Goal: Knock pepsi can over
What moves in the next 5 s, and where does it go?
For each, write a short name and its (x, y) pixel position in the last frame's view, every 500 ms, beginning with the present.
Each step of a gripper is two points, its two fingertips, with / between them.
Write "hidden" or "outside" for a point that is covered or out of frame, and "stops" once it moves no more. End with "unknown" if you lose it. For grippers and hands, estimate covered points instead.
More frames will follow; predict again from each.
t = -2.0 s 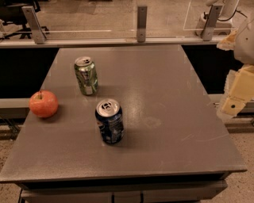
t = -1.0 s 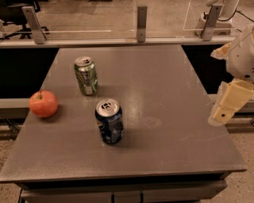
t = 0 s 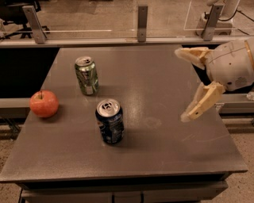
blue pepsi can: (110, 121) (110, 121) (110, 121) (110, 121) (110, 121) (110, 121) (110, 121) (110, 121) (110, 121) (114, 112) (118, 104)
robot gripper: (176, 52)/(183, 119) (144, 55)/(161, 120) (133, 55)/(153, 120) (136, 66)/(149, 129) (131, 78)/(139, 140) (117, 84)/(125, 147) (105, 90)/(114, 153) (102, 93)/(110, 148) (95, 105)/(99, 136) (100, 97)/(103, 125) (105, 89)/(107, 115)

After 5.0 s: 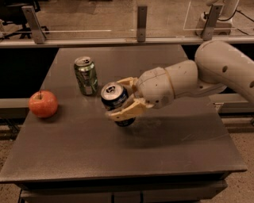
blue pepsi can: (118, 104) (125, 94) (131, 84) (138, 87) (144, 90) (143, 93) (141, 96) (143, 98) (146, 100) stops
robot gripper: (105, 89)/(107, 115) (112, 80)/(113, 105) (118, 71)/(119, 96) (125, 75)/(127, 98) (131, 79)/(134, 101) (132, 82)/(134, 105) (133, 86)/(133, 109) (136, 89)/(135, 111) (138, 90)/(137, 112) (139, 90)/(138, 113) (139, 88)/(137, 115)

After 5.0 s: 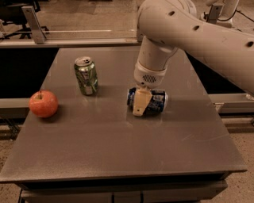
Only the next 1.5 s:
robot gripper: (139, 88)/(137, 115) (139, 80)/(137, 123) (146, 78)/(143, 120) (152, 76)/(150, 117)

